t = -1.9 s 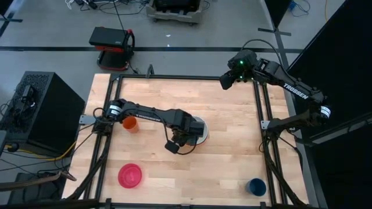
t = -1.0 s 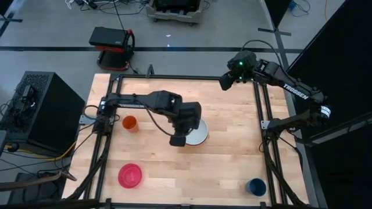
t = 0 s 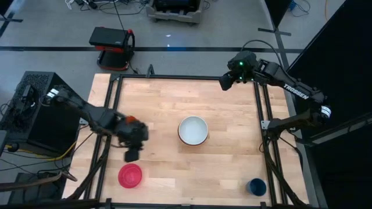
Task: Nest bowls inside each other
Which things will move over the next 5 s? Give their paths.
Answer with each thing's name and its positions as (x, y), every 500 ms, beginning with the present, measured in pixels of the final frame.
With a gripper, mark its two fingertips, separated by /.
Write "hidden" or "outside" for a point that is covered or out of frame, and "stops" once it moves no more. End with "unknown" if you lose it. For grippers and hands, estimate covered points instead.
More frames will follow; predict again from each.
pink bowl: (130, 176) (130, 176) (130, 176) (130, 176) (130, 176) (143, 167) (160, 154) (177, 140) (195, 126) (193, 129) (192, 130)
robot's left gripper: (144, 148)/(144, 151) (130, 155)/(128, 164) (129, 158)/(128, 168) (130, 161)/(129, 169) (131, 166)/(131, 167) (141, 162)/(141, 162) (169, 135)/(169, 135) (186, 121)/(186, 121) (192, 118)/(192, 118) (190, 119)/(190, 119) (190, 120)/(191, 123)

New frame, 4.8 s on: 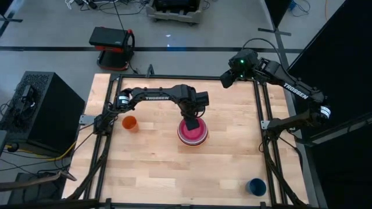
orange cup: (130, 124) (130, 124) (130, 124) (130, 124) (130, 124) (130, 124) (130, 124) (130, 124) (135, 124) (147, 123) (158, 125)
robot's left gripper: (190, 119)/(190, 121) (190, 118)/(191, 123) (193, 105)/(195, 111) (188, 107)/(190, 111) (161, 112)/(163, 115) (133, 118)/(136, 120) (128, 123)/(133, 129) (129, 126)/(134, 132) (136, 127)/(138, 129) (148, 124)/(148, 124) (155, 131)/(155, 131)

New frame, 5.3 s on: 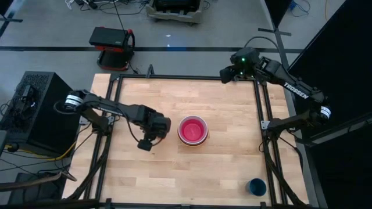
orange cup: (159, 130) (162, 130) (165, 129) stops
robot's left gripper: (156, 136)/(156, 136) (158, 136)/(158, 136) (162, 137)/(162, 137) (164, 137)/(164, 137) (166, 136)/(165, 136) (169, 130)/(168, 134) (172, 121)/(171, 127) (170, 111)/(169, 116) stops
robot's right gripper: (223, 71)/(229, 68) (224, 70)/(230, 67) (224, 70)/(230, 68) (223, 71)/(229, 68) (223, 71)/(229, 68) (222, 72)/(229, 69) (221, 73)/(227, 70) (214, 78)/(219, 75) (222, 98)/(223, 95) (238, 126)/(239, 123) (252, 151)/(251, 146)

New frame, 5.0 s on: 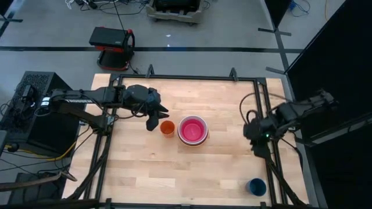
blue cup: (256, 187) (256, 187) (256, 187) (259, 196) (248, 173) (236, 151) (224, 128) (222, 129) (220, 131) stops
robot's right gripper: (252, 151)/(251, 146) (260, 173)/(259, 167) (263, 189)/(262, 182) (257, 189)/(257, 187) (240, 171)/(240, 171) (230, 136)/(230, 136) (231, 124)/(231, 124) (226, 126)/(226, 126) (222, 126)/(222, 126) (222, 127)/(223, 127) (221, 128)/(223, 126)

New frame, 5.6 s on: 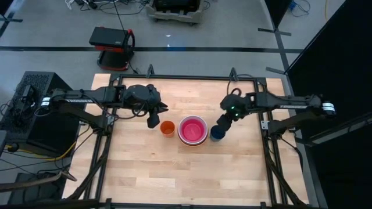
robot's left gripper: (171, 104)/(171, 105) (174, 98)/(174, 98) (170, 97)/(170, 97) (159, 96)/(159, 96) (151, 100)/(151, 100) (152, 107)/(152, 107) (142, 103)/(142, 103) (135, 103)/(135, 103) (139, 107)/(139, 107) (142, 111)/(142, 111) (143, 112)/(143, 112)
robot's right gripper: (212, 121)/(214, 118) (210, 91)/(210, 90) (213, 90)/(213, 90) (224, 89)/(224, 89) (230, 96)/(230, 96) (228, 103)/(228, 103) (235, 101)/(235, 101) (242, 101)/(242, 101) (237, 105)/(237, 105) (234, 107)/(234, 107) (231, 113)/(231, 113)

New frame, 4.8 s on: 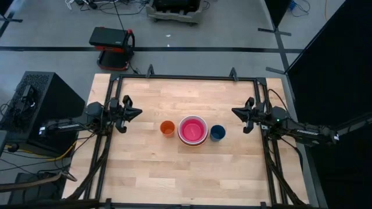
robot's right gripper: (232, 109)/(232, 109) (229, 118)/(229, 118) (229, 121)/(229, 121) stops

